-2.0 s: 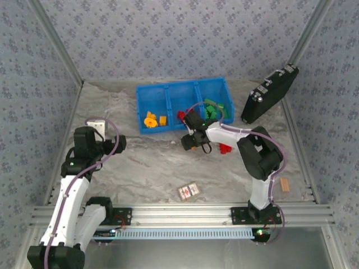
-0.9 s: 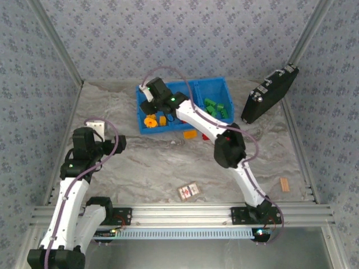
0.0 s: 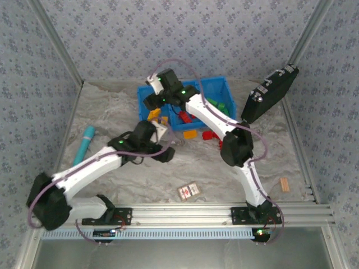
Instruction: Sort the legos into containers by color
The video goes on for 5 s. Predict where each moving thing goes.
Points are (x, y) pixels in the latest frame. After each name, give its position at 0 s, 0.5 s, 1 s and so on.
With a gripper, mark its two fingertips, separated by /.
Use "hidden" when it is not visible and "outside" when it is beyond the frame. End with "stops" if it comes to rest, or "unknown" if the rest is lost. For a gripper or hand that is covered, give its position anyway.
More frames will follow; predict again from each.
robot's left gripper: (155, 143)/(171, 152) (182, 133)/(198, 140) (184, 125)/(199, 133) (186, 129)/(199, 137) (185, 132)/(195, 139) (185, 135)/(191, 139) (172, 123)/(180, 127) (177, 132)/(187, 139) (184, 129)/(194, 136) (188, 129)/(199, 136) (188, 132)/(195, 136)
robot's right gripper: (147, 102)/(159, 94) (197, 96)/(210, 90) (214, 103)/(229, 98) (215, 103)/(229, 99) (217, 103)/(231, 99) (225, 115)/(238, 116) (222, 135)/(234, 139) (221, 136)/(231, 138) (226, 140)/(233, 142) stops

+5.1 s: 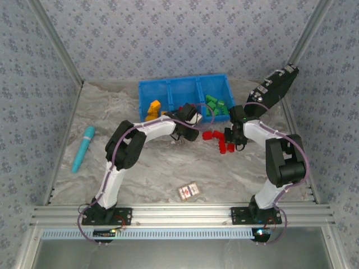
red lego brick: (231, 146) (234, 149) (233, 149) (215, 120) (181, 104) hidden (179, 96) stops
robot's left gripper: (188, 133)/(194, 136) (175, 118)/(180, 121) (151, 112)/(158, 113) (145, 108)/(161, 111) (116, 88)/(138, 92) (101, 109)/(124, 115) (108, 114)/(130, 119) (113, 115)/(134, 122) stops
robot's right gripper: (229, 141)/(233, 142) (232, 144)/(235, 144) (232, 142)/(234, 143) (212, 108)/(215, 108) (178, 96)/(181, 95) (175, 102)/(182, 101) (204, 122)/(218, 120) (220, 150)/(237, 151) (219, 148)/(231, 149) (220, 147)/(224, 147) (208, 131)/(212, 130)

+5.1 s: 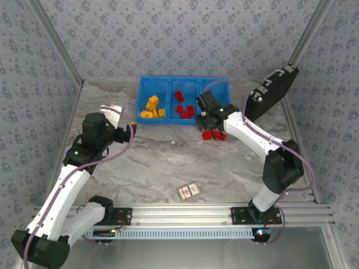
red lego brick: (219, 135) (219, 135) (219, 135) (219, 135) (219, 135) (219, 135) (220, 136) (220, 137) (221, 138) (208, 128) (195, 119)
small red lego brick: (207, 135) (207, 135) (207, 135) (207, 135) (207, 135) (207, 135) (203, 135) (193, 134) (183, 134) stops
robot's right gripper: (203, 123)/(207, 123) (182, 104)/(185, 103) (180, 103)/(187, 102) (196, 111)/(204, 108) (211, 130)/(226, 126) (212, 134)/(226, 131) (212, 133)/(222, 131) (218, 142)/(227, 140) (218, 141)/(223, 140) (198, 133)/(202, 131) (181, 110)/(185, 108)

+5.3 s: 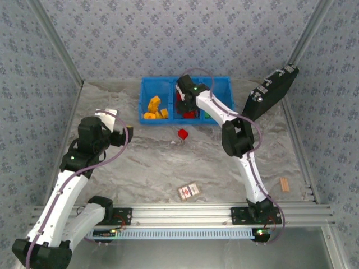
small red lego brick: (183, 134) (183, 134) (183, 134) hidden hidden hidden hidden hidden (183, 108) stops
robot's left gripper: (107, 122)/(129, 127) (108, 123)/(129, 127) (108, 123)/(129, 128) (109, 123)/(130, 128) (110, 124)/(131, 129) (111, 125)/(131, 130) (112, 125)/(132, 130) (112, 125)/(132, 130) (113, 127)/(133, 131) (113, 127)/(133, 131) (93, 118)/(117, 119)
robot's right gripper: (183, 110)/(191, 107) (184, 106)/(192, 103) (186, 128)/(192, 125) (181, 139)/(192, 134) (180, 140)/(191, 134) (181, 135)/(188, 132) (183, 134)/(188, 132) (179, 106)/(184, 104) (184, 96)/(190, 94) (182, 100)/(191, 97) (182, 99)/(200, 93)

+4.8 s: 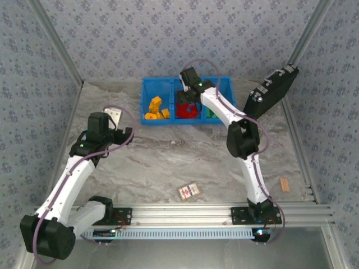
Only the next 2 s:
robot's left gripper: (109, 126)/(129, 130) (90, 135)/(112, 130) (90, 137)/(109, 130) (102, 130)/(120, 128) (102, 130)/(120, 128)
robot's right gripper: (182, 100)/(194, 96) (197, 112)/(216, 107) (218, 135)/(239, 133) (243, 133)/(264, 135) (239, 130)/(258, 131)

